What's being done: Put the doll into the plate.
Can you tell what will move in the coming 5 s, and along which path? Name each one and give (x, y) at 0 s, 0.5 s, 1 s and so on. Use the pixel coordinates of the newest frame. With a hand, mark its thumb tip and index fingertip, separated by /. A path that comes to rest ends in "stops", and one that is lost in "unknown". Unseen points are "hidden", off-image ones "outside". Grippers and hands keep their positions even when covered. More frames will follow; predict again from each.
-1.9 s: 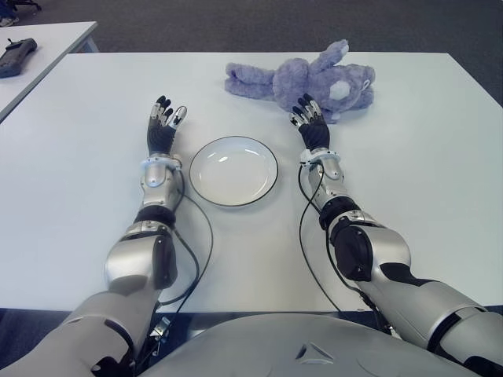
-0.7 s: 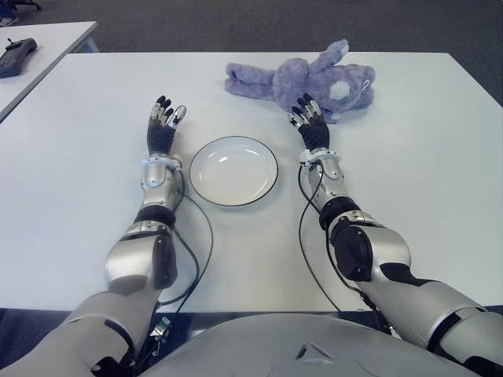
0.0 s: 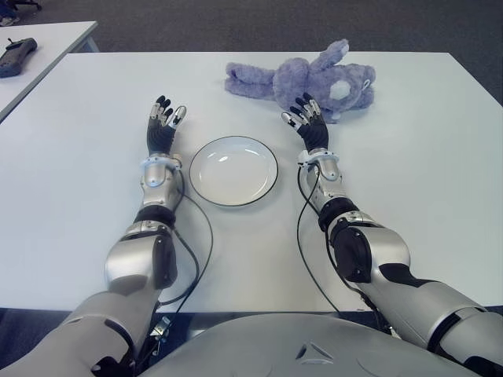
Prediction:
purple plush rabbit: (310, 83) (312, 83) (317, 82) stops
right robot hand: (283, 114)/(305, 93) (281, 112)/(303, 94) (280, 108)/(303, 86) (286, 85)/(309, 59) (288, 63)/(312, 33) (288, 48)/(313, 11) (291, 34)/(316, 1) (300, 38)/(326, 0) (311, 43)/(334, 0) (314, 51)/(332, 1) (324, 68)/(328, 17)

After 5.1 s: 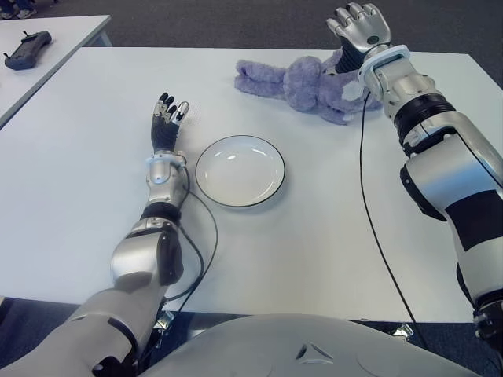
purple plush rabbit: (321, 82) (321, 82) (321, 82) (321, 83) (321, 84) (321, 85) (321, 88) (321, 91) (322, 95) (322, 98) (323, 100)
right robot hand: (326, 72)/(328, 21) (331, 83)/(330, 36) (329, 99)/(327, 55) (324, 98)/(326, 54) (322, 101)/(326, 57) (320, 104)/(327, 64) (316, 107)/(326, 73) (314, 106)/(325, 79) (313, 104)/(325, 84) (312, 104)/(324, 88) (314, 107)/(325, 91)

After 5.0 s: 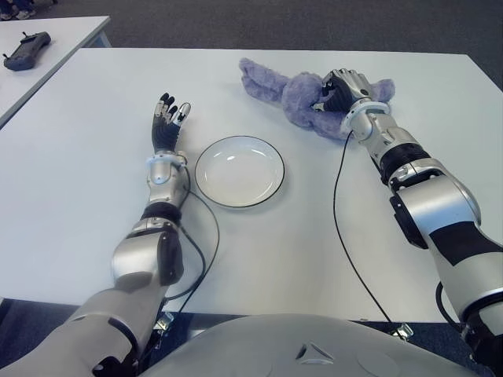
purple plush rabbit: (323, 100) (320, 103) (317, 107) (315, 116) (316, 126) (316, 129) (315, 125) (314, 121) (313, 117) (312, 113) (311, 111)
right robot hand: (314, 107)/(325, 91) (312, 109)/(322, 95) (310, 112)/(321, 99) (310, 126)/(323, 110) (307, 149)/(315, 130) (309, 159)/(314, 134) (308, 147)/(315, 123) (308, 137)/(315, 115) (304, 126)/(310, 90) (303, 115)/(309, 71) (303, 110)/(311, 67)

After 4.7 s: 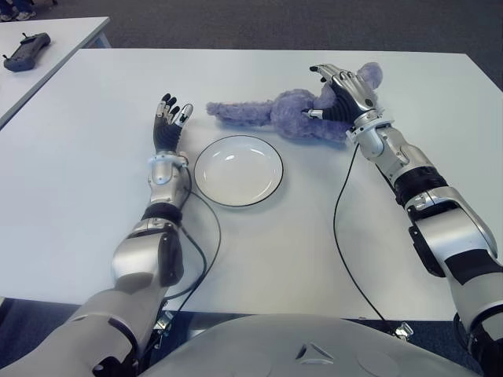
purple plush rabbit: (311, 112) (311, 111) (310, 110) (309, 110) (306, 110) (306, 113) (310, 113) (315, 112) (324, 109) (334, 104) (338, 97)
right robot hand: (303, 112)/(310, 68) (303, 109)/(311, 66) (302, 107)/(311, 64) (296, 108)/(305, 64) (287, 113)/(294, 73) (282, 121)/(286, 90) (287, 119)/(292, 95) (293, 114)/(302, 92) (306, 104)/(320, 87) (321, 96)/(339, 81) (329, 87)/(349, 75)

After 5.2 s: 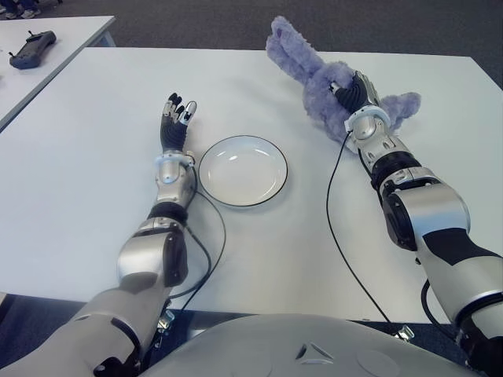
purple plush rabbit: (338, 93) (329, 77) (310, 65) (279, 65) (253, 82) (227, 98) (216, 106) (215, 109) (222, 128) (233, 146) (234, 148)
right robot hand: (331, 84)/(352, 72) (325, 68)/(346, 51) (310, 57)/(329, 35) (282, 59)/(297, 32) (259, 77)/(270, 49) (237, 96)/(243, 66) (227, 106)/(229, 74) (225, 111)/(226, 77) (231, 133)/(224, 99) (234, 158)/(220, 130) (233, 160)/(219, 132)

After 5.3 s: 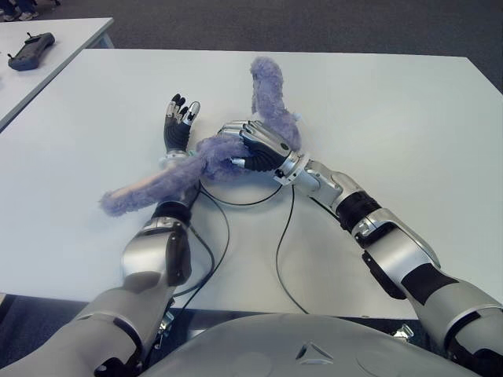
right robot hand: (232, 161)/(219, 133) (232, 160)/(219, 132) (229, 160)/(216, 132) (225, 170)/(212, 137) (219, 180)/(204, 138) (218, 180)/(197, 133) (217, 179)/(197, 133) (218, 171)/(195, 123) (227, 169)/(198, 115) (243, 158)/(218, 86) (261, 138)/(245, 42)

